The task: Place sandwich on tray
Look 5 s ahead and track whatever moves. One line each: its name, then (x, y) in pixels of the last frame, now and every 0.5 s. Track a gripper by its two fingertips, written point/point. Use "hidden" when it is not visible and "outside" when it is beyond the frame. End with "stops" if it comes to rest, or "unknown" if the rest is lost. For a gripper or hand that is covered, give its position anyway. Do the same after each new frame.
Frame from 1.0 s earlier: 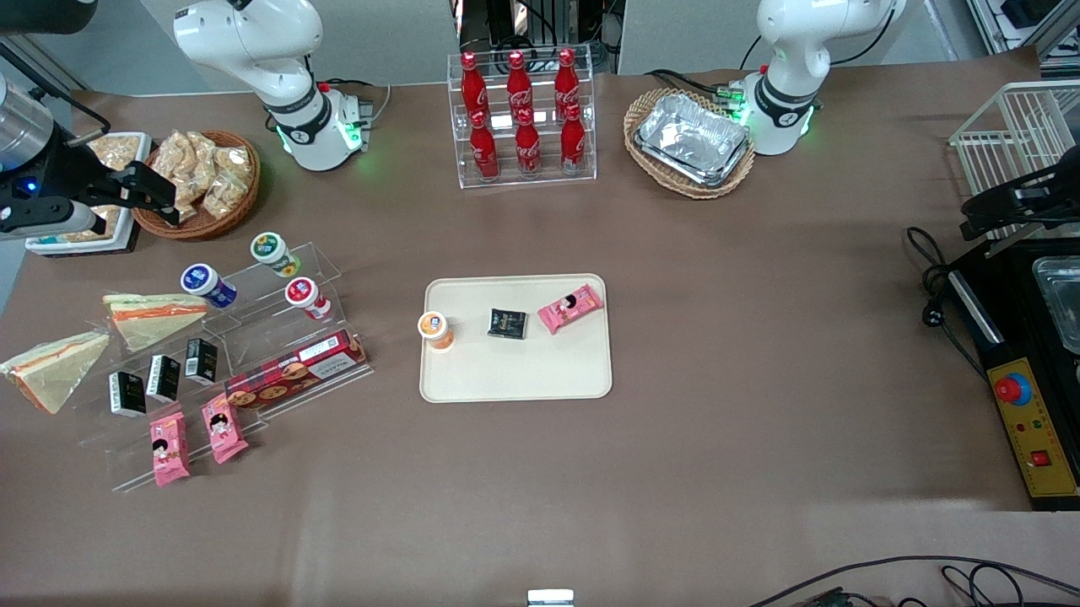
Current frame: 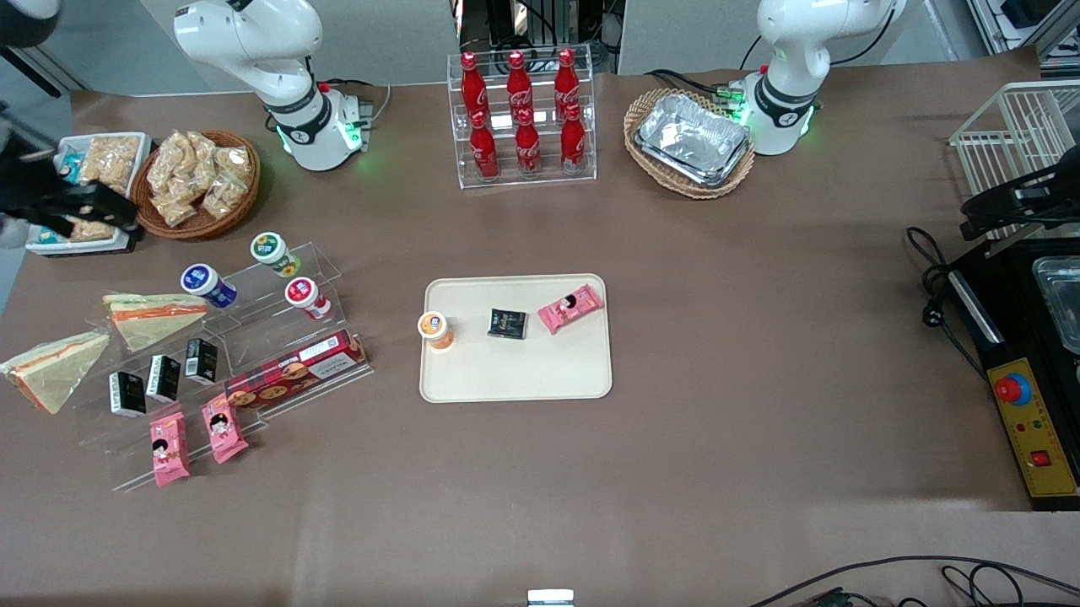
wrapped triangular sandwich: (56, 369) (56, 369) (56, 369) (56, 369) (56, 369) (55, 369) (38, 365) (25, 349) (95, 323) (251, 314) (382, 323)
gripper: (76, 233)/(139, 236) (5, 237)/(59, 255) outside/(19, 285) outside/(41, 334) (26, 341)/(69, 360) (42, 353)/(69, 364) (41, 360)/(49, 364) outside (85, 306)/(91, 312) (242, 295)/(246, 303) (386, 316)/(389, 324)

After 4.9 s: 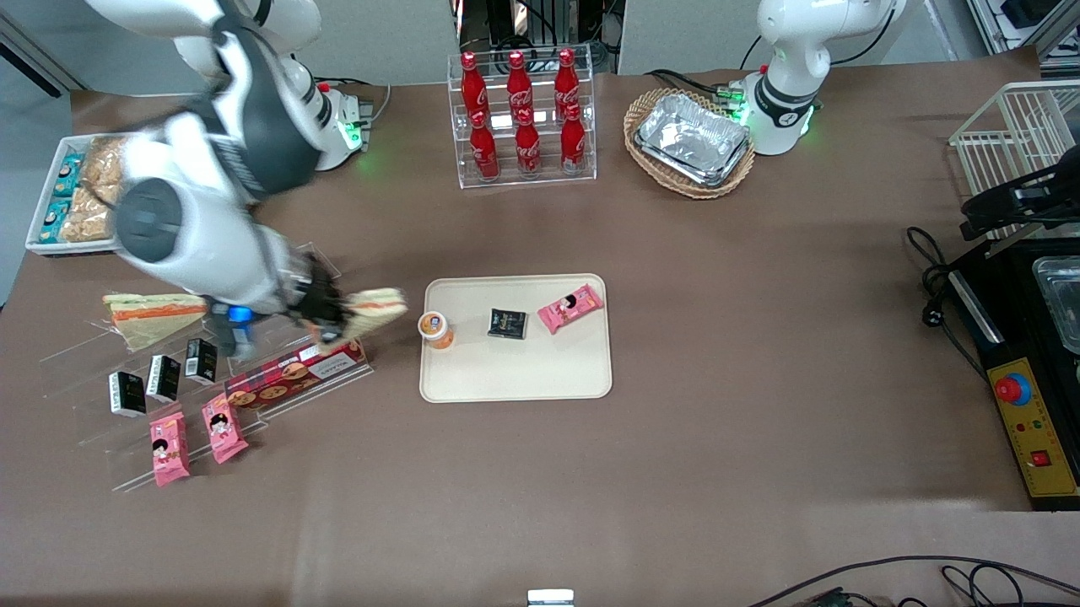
wrapped triangular sandwich: (359, 315) (437, 342) (487, 364) (497, 375) (504, 380) stops
gripper: (347, 308)/(350, 316) (456, 331)/(458, 339) (486, 359)/(487, 366) (496, 368)/(496, 375) (505, 375)/(505, 382) (505, 379)/(505, 387) (505, 372)/(503, 401) (489, 353)/(485, 402) (421, 328)/(432, 380) (252, 305)/(293, 341) (86, 308)/(151, 315)

